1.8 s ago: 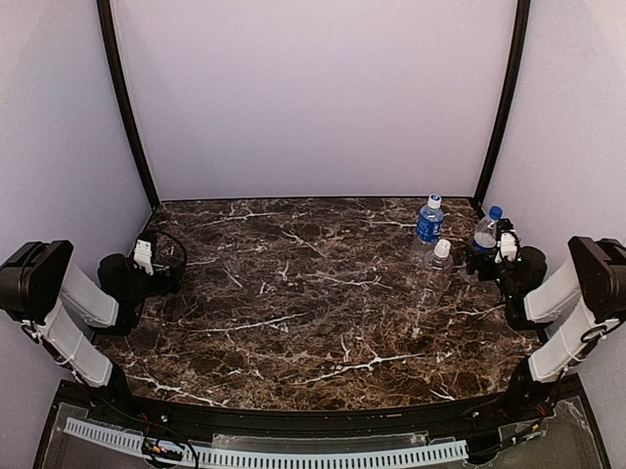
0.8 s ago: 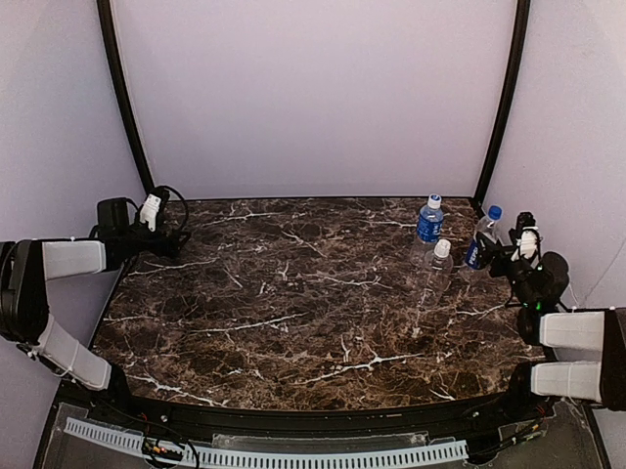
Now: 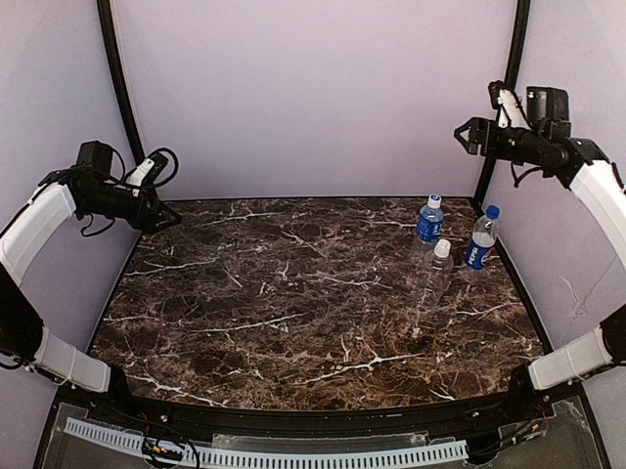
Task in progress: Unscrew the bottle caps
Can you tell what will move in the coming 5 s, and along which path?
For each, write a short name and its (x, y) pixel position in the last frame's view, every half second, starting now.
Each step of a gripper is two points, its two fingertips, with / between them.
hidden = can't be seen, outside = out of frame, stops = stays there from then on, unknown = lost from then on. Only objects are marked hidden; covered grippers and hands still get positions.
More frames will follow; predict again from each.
Pepsi bottle: (479, 246) (479, 246) (479, 246) (482, 248) (421, 169) (329, 164) (278, 184) (259, 187) (256, 188) (255, 192) (253, 199)
blue bottle cap: (492, 211) (493, 211) (494, 212) (493, 211) (446, 128) (364, 120) (320, 137) (304, 142) (303, 154) (304, 165) (303, 173)
blue-labelled bottle with white cap: (428, 230) (428, 230) (428, 230) (428, 230) (404, 230) (363, 230) (353, 242) (355, 250) stops
robot's left gripper: (165, 207)/(180, 220) (165, 217)/(180, 229) (167, 217)/(182, 229) (168, 217)/(182, 229) (178, 194)/(190, 210) (215, 173)/(226, 208) (251, 173)/(260, 213) (262, 187)/(268, 207) (253, 191)/(259, 208) (251, 183)/(256, 202) (252, 185)/(257, 203)
robot's right gripper: (458, 134)/(484, 138) (472, 198)/(502, 197) (482, 210)/(504, 210) (484, 210)/(493, 210) (456, 126)/(467, 126) (335, 117)/(343, 116) (292, 139)/(297, 141) (286, 136)/(290, 138) (298, 144)/(313, 149) (298, 156)/(310, 162) (300, 162)/(305, 165)

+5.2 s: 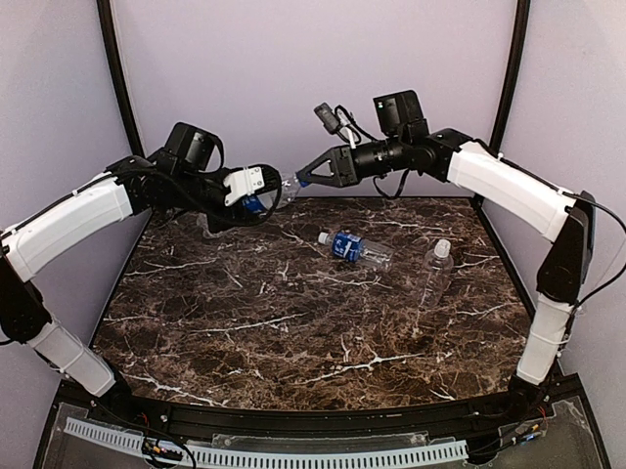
Pepsi bottle: (251, 203) (247, 260) (251, 252) (252, 206) (247, 198) (247, 196) (247, 197) (247, 211) (243, 265) (244, 265) (254, 233)
blue bottle cap: (303, 179) (301, 238) (304, 229) (301, 180) (297, 174) (297, 171) (298, 173) (297, 190) (293, 249) (295, 252) (304, 216)
robot's left gripper: (255, 203)/(259, 220) (253, 268)/(246, 283) (260, 260)/(254, 274) (251, 203)/(256, 217) (245, 191)/(250, 206) (245, 188)/(251, 203) (245, 187)/(251, 203) (249, 205)/(253, 220) (248, 275)/(243, 287) (253, 276)/(248, 288) (263, 242)/(263, 255)
robot's right gripper: (299, 178)/(302, 177) (300, 250)/(295, 234) (302, 270)/(288, 210) (304, 145)/(321, 132) (292, 161)/(308, 170) (298, 164)/(310, 173) (295, 168)/(300, 174) (292, 188)/(295, 186) (292, 266)/(285, 250) (295, 277)/(276, 235) (306, 237)/(315, 167)

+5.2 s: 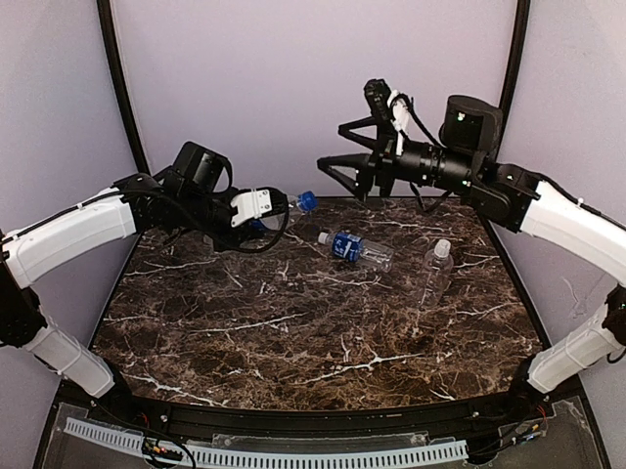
Pepsi bottle: (258, 220) (254, 213) (250, 206) (250, 207) (249, 206) (250, 232) (250, 266) (239, 224) (227, 168) (223, 164) (220, 169)
blue bottle cap: (307, 201) (305, 195) (303, 190) (302, 190) (301, 188) (304, 213) (308, 246) (304, 275) hidden hidden (309, 336)
robot's left gripper: (260, 222)/(262, 235) (254, 205)/(257, 218) (253, 204)/(257, 217) (252, 202)/(256, 215) (252, 202)/(256, 215) (254, 208)/(257, 221) (258, 276)/(254, 288) (252, 238)/(253, 248) (236, 171)/(241, 177) stops
robot's right gripper: (318, 166)/(337, 132) (300, 170)/(321, 172) (296, 180)/(311, 184) (296, 183)/(312, 187) (297, 192)/(304, 193) (298, 197)/(303, 195) (307, 269)/(303, 252) (317, 223)/(319, 209) (302, 315)/(305, 305) (311, 345)/(314, 329) (278, 286)/(292, 248)

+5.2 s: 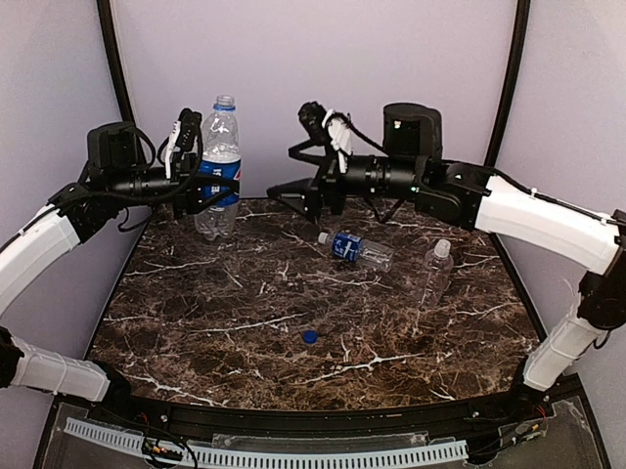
Pepsi bottle: (219, 171) (225, 179) (228, 185) (242, 205) (251, 223) (252, 229) (252, 233) (245, 227) (184, 180) (167, 187) (169, 202)
robot's left gripper: (235, 174)/(237, 185) (243, 184)/(244, 197) (247, 188)/(247, 203) (240, 170)/(245, 210) (244, 174)/(248, 195) (245, 173)/(247, 185) (245, 175)/(247, 183) (243, 174)/(246, 181) (185, 127)/(191, 129) (152, 149)/(159, 151) (164, 165)/(170, 166)
robot's right gripper: (267, 197)/(287, 157) (227, 191)/(240, 161) (225, 173)/(231, 156) (244, 200)/(251, 181) (242, 218)/(248, 199) (242, 228)/(249, 209) (243, 228)/(249, 209) (241, 234)/(254, 200) (249, 215)/(273, 180) (257, 213)/(284, 179) (256, 219)/(281, 185)

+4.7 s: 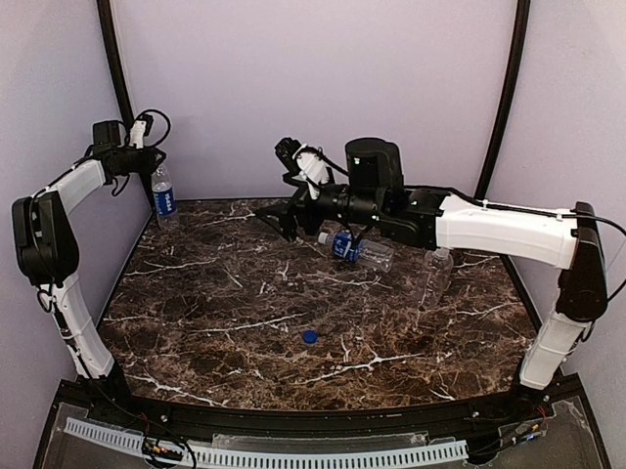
Pepsi bottle: (164, 196) (173, 207) stops
blue-labelled bottle with white cap: (357, 250) (357, 250) (357, 250) (357, 250) (357, 250) (357, 250) (357, 250) (356, 250) (346, 241) (288, 180) (250, 141)
robot's left gripper: (157, 155)/(164, 156) (167, 168)/(173, 169) (165, 172)/(171, 173) (160, 174)/(173, 177) (156, 173)/(178, 180) (150, 154)/(174, 162) (151, 141)/(174, 148) (167, 133)/(186, 141) (172, 130)/(188, 136) (180, 129)/(195, 141) (236, 117)/(242, 147)
robot's right gripper: (257, 214)/(283, 180) (255, 222)/(280, 186) (253, 223)/(276, 187) (254, 228)/(275, 191) (254, 229)/(275, 192) (281, 206)/(309, 179) (338, 260)/(356, 231) (363, 266)/(377, 243) (361, 262)/(371, 248) (307, 160)/(322, 147) (239, 180)/(249, 161)

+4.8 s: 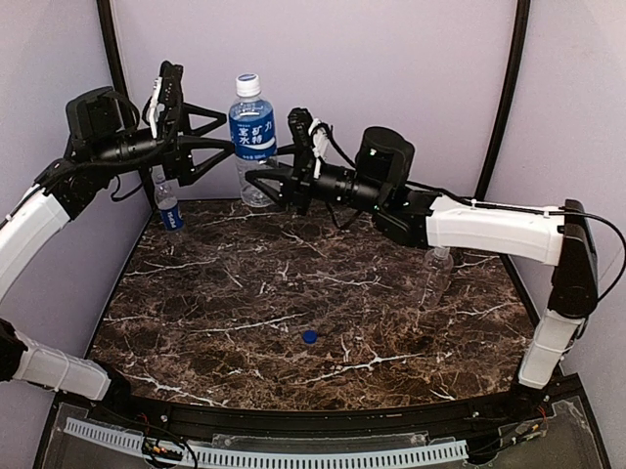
blue-labelled bottle with white cap: (253, 143) (245, 137) (239, 133) (238, 155) (239, 174) (241, 178) (244, 186) (248, 188) (246, 181) (242, 172) (242, 171)
robot's left gripper: (224, 118)/(233, 146) (253, 126)/(257, 151) (255, 128)/(256, 145) (242, 137)/(249, 157) (247, 169)/(257, 194) (245, 169)/(255, 194) (241, 164)/(259, 210) (234, 175)/(252, 215) (238, 180)/(249, 205) (229, 164)/(239, 188) (228, 162)/(238, 186)
robot's right gripper: (249, 174)/(260, 156) (234, 169)/(242, 150) (233, 171)/(242, 152) (260, 195)/(275, 153) (247, 143)/(270, 119) (251, 153)/(264, 139) (256, 152)/(265, 143) (262, 158)/(271, 150) (266, 155)/(282, 145) (274, 158)/(299, 152) (275, 151)/(294, 149)

